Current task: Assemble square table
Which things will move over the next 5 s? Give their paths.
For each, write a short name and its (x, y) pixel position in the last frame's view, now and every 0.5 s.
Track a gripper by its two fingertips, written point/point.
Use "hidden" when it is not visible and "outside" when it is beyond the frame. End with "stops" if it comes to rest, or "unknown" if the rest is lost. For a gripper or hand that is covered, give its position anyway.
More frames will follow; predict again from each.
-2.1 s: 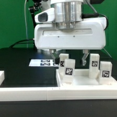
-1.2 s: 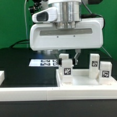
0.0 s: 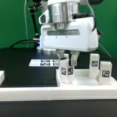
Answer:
gripper: (65, 64)/(71, 65) (68, 64)/(72, 66) (69, 64)/(71, 66) (69, 64)/(71, 67) (64, 63)/(76, 67) (60, 64)/(79, 66) (59, 65)/(81, 66) (58, 66)/(80, 65) (63, 65)/(73, 65) (64, 65)/(73, 66) (65, 65)/(73, 67)

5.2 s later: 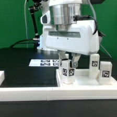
gripper: (66, 65)/(73, 67) (69, 65)/(72, 67) (67, 64)/(74, 68) (64, 63)/(80, 67) (61, 64)/(81, 66) (59, 67)/(81, 66) (60, 67)/(78, 66) (63, 67)/(73, 66) (63, 66)/(73, 67) (64, 66)/(72, 67) (66, 66)/(71, 68)

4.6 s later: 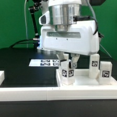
gripper: (64, 66)/(72, 68) (66, 66)/(70, 68) (68, 66)/(70, 68) (67, 65)/(74, 70) (63, 66)/(78, 70) (60, 67)/(81, 69) (58, 68)/(80, 68) (58, 69)/(78, 68) (63, 69)/(73, 68) (63, 68)/(73, 69) (65, 68)/(71, 69)

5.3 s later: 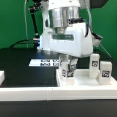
gripper: (66, 68)/(71, 70) (70, 68)/(71, 70) (70, 68)/(71, 70) (65, 67)/(72, 71) (62, 68)/(76, 71) (58, 68)/(79, 70) (57, 69)/(79, 70) (56, 70)/(75, 69) (61, 70)/(71, 69) (61, 69)/(71, 70) (63, 69)/(70, 70)

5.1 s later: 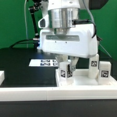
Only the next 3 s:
gripper: (63, 69)/(70, 70) (66, 69)/(70, 71) (70, 68)/(69, 71) (69, 68)/(67, 71) (70, 67)/(65, 72) (75, 64)/(72, 70) (77, 64)/(75, 70)

